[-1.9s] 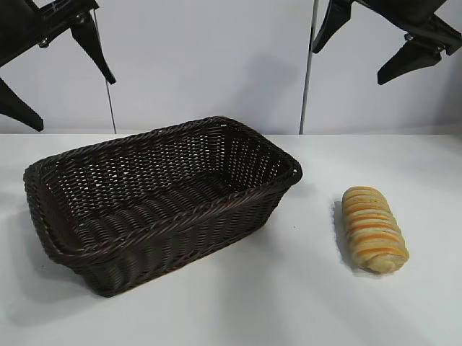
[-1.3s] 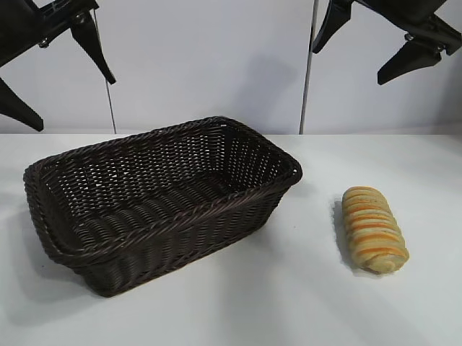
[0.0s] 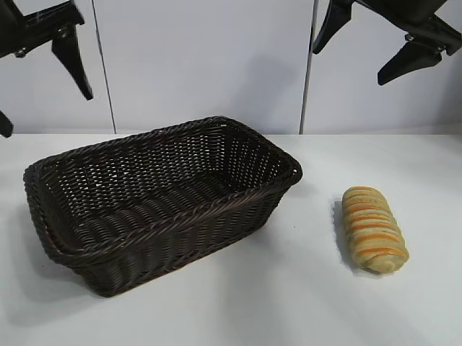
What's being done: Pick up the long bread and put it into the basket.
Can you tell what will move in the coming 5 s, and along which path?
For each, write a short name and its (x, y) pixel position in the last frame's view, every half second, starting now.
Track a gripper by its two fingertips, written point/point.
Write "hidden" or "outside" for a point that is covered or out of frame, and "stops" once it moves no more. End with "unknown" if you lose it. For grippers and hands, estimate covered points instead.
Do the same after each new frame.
dark wicker basket: (162, 203) (162, 203) (162, 203) (162, 204) (165, 209) (177, 184) (184, 164) (186, 174) (191, 192) (194, 203) (195, 205)
left gripper: (90, 99)/(9, 136) (65, 153)/(2, 188) (90, 202)/(13, 243) (94, 218)/(21, 254) (78, 224)/(36, 240) (80, 194)/(54, 199) (91, 165)/(66, 169) (97, 171)/(72, 175) (104, 189)/(79, 194) (121, 194)/(76, 203) (106, 147)/(38, 168)

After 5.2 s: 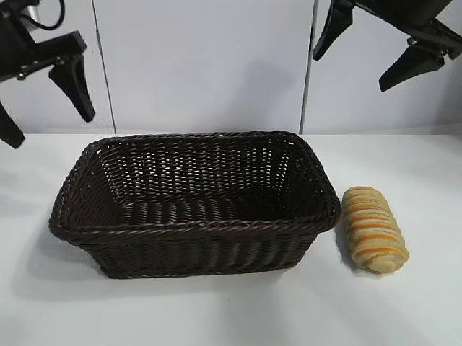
left gripper: (90, 121)/(18, 147) (69, 101)/(0, 131) (73, 97)/(0, 127) (89, 98)/(16, 138) (97, 99)/(28, 143) stops
right gripper: (315, 60)/(381, 91) (315, 60)/(381, 91) (313, 59)/(380, 91) (313, 60)/(380, 94) (313, 61)/(380, 94) (316, 64)/(383, 96) (339, 90)/(409, 114) (400, 151)/(460, 166) (371, 189)/(447, 220) (360, 194)/(433, 223) (349, 199)/(419, 227)

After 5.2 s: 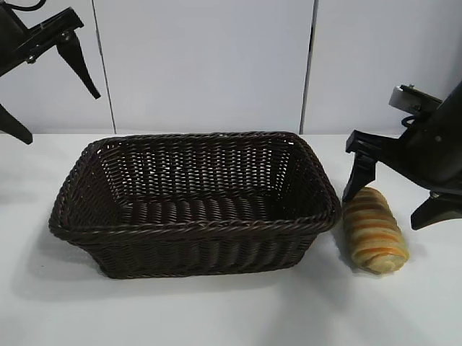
long striped bread: (374, 230) (375, 230) (376, 230) (375, 176) (339, 118) (257, 126) (231, 166) (209, 205) (202, 215) stops
right gripper: (345, 201)/(414, 228) (357, 213)/(403, 228) (370, 224)/(392, 228) (368, 169)/(390, 171) (334, 115)/(352, 111) (255, 128)/(269, 119) (225, 167)/(241, 156) (227, 116)/(282, 117) (282, 99)/(354, 113) (303, 98)/(379, 116) (304, 98)/(380, 116)

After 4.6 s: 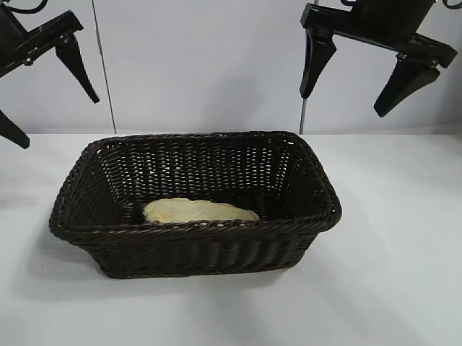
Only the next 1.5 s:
left gripper: (97, 102)/(27, 147) (107, 93)/(41, 143) (112, 87)/(49, 140) (117, 81)/(56, 137)

